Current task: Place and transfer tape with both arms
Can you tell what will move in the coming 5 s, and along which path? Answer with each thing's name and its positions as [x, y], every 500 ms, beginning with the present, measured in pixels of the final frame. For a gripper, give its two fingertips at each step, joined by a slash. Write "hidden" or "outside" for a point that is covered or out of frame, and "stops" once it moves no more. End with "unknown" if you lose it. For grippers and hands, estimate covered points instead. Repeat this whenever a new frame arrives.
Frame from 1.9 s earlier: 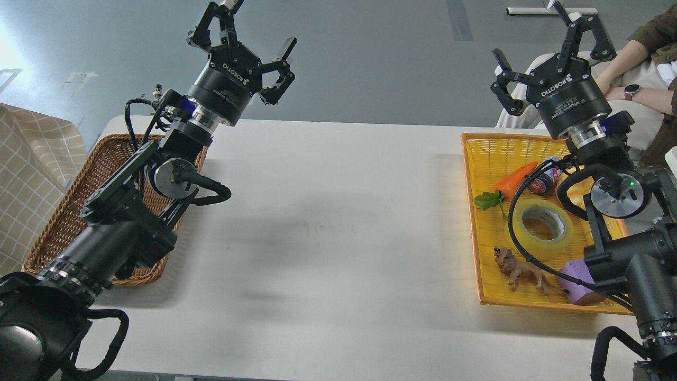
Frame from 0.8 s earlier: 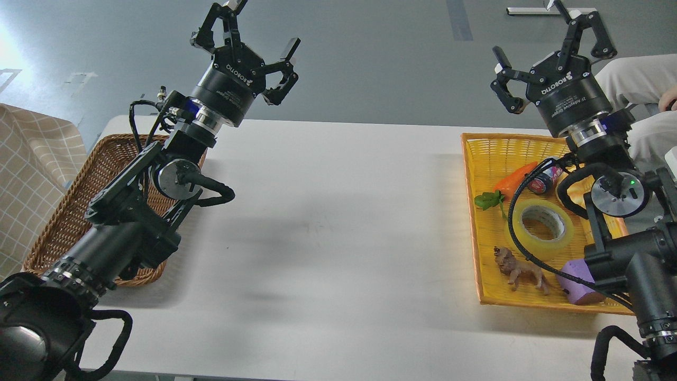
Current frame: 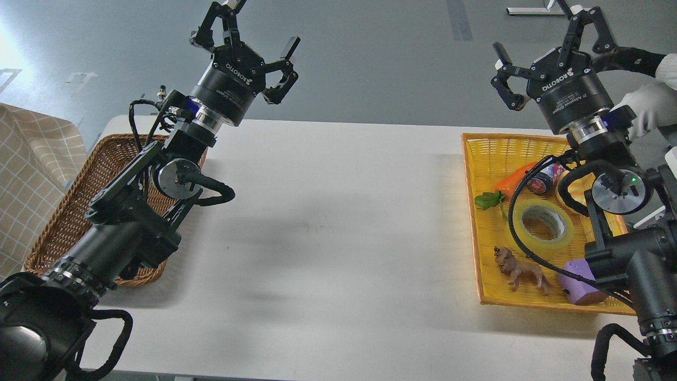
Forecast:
robot's right gripper: outside/[501, 39] outside/[501, 38] outside/[504, 39] outside/[497, 49] [492, 45]/[481, 94] [486, 87]/[504, 117] [525, 157]/[563, 165] [567, 181]/[612, 180] [566, 215]/[606, 212] [544, 220]/[579, 217] [545, 220]/[564, 219]

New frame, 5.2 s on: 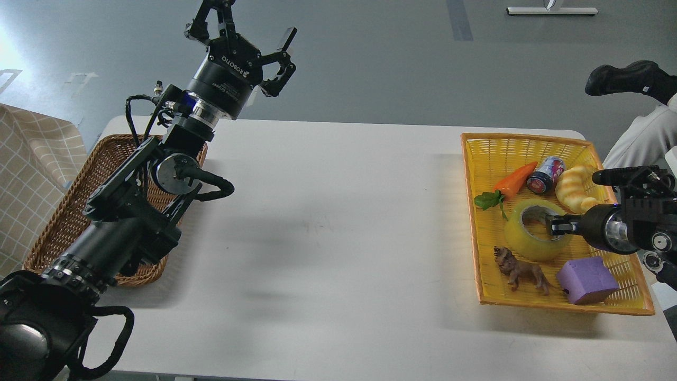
yellow tape roll: [538, 230] [527, 214] [515, 161] [441, 162] [375, 179] [356, 199] [348, 208] [348, 212] [349, 218] stops
robot's right gripper: [548, 221]/[561, 220] [548, 207]/[548, 207] [540, 158]/[540, 158] [457, 137]/[457, 137] [384, 174]/[384, 174] [362, 196]/[362, 196] [364, 197]/[364, 197] [362, 201]/[365, 200] [357, 209]/[374, 202] [341, 197]/[377, 185] [391, 129]/[429, 124]

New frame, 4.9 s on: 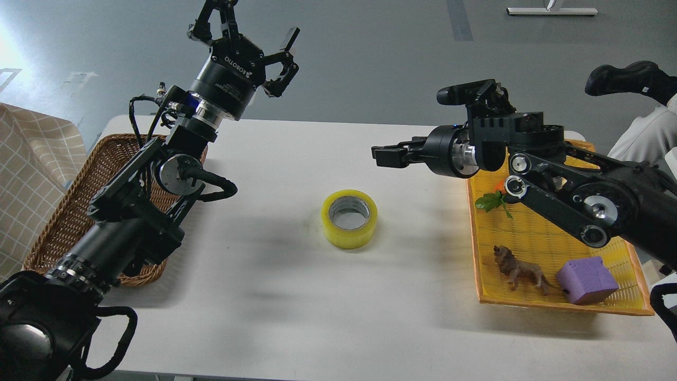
robot's left gripper: outside/[291, 26] outside/[290, 32] outside/[290, 32] outside/[289, 32] outside/[288, 34] outside/[291, 37] outside/[300, 43] [329, 4]/[329, 46] [362, 80]/[335, 86] [351, 144]/[321, 123] [346, 177]/[316, 151]
robot's right gripper: [379, 146]/[416, 139] [442, 72]/[473, 87] outside/[528, 39] outside/[519, 16] outside/[514, 6] outside/[511, 31] outside/[513, 35] [581, 5]/[515, 42] [581, 14]/[515, 50] [578, 46]/[516, 78] [582, 55]/[520, 85]

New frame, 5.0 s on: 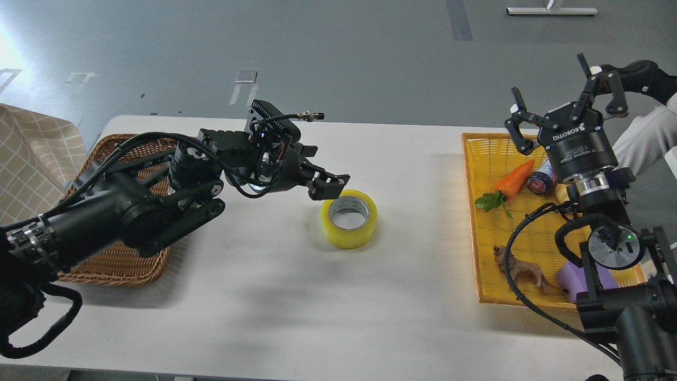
yellow tape roll: [349, 219] [349, 219] [349, 219] [350, 215] [353, 208] [345, 180] [281, 130] [196, 137] [142, 179] [127, 202] [126, 209]
robot's left gripper: [346, 178]/[317, 152] [350, 202]/[322, 176] [353, 209]/[324, 185] [347, 214]/[326, 197] [335, 212]/[335, 212] [340, 159]/[340, 159] [266, 106]/[266, 106] [178, 121]/[178, 121] [125, 161]/[125, 161] [114, 194]/[114, 194] [111, 200]/[111, 200]
robot's right gripper: [582, 55]/[520, 85] [581, 62]/[520, 91] [581, 62]/[520, 91] [580, 65]/[520, 94] [580, 67]/[520, 96] [580, 68]/[520, 96] [582, 67]/[522, 96] [581, 71]/[521, 99] [580, 72]/[521, 100] [579, 78]/[521, 106] [579, 79]/[520, 107]

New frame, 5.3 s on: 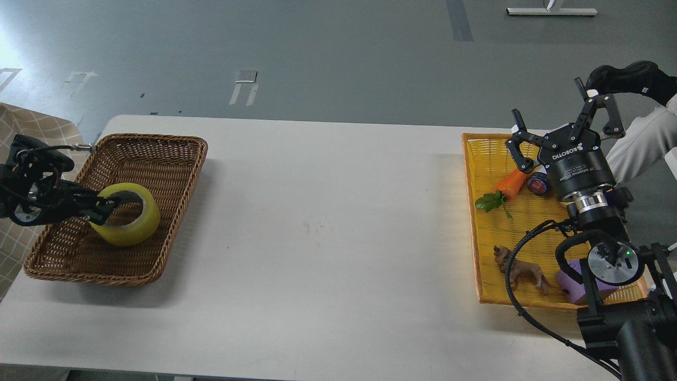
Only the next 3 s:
robot's left gripper: [118, 203]/[108, 197] [126, 203]/[101, 191] [144, 119]/[112, 114] outside/[208, 16] outside/[282, 7] outside/[292, 21] outside/[284, 19]
robot's right gripper: [579, 80]/[521, 107] [579, 80]/[520, 108] [579, 79]/[521, 107] [598, 53]/[536, 84] [611, 25]/[547, 60] [579, 8]/[519, 47] [539, 1]/[484, 42]

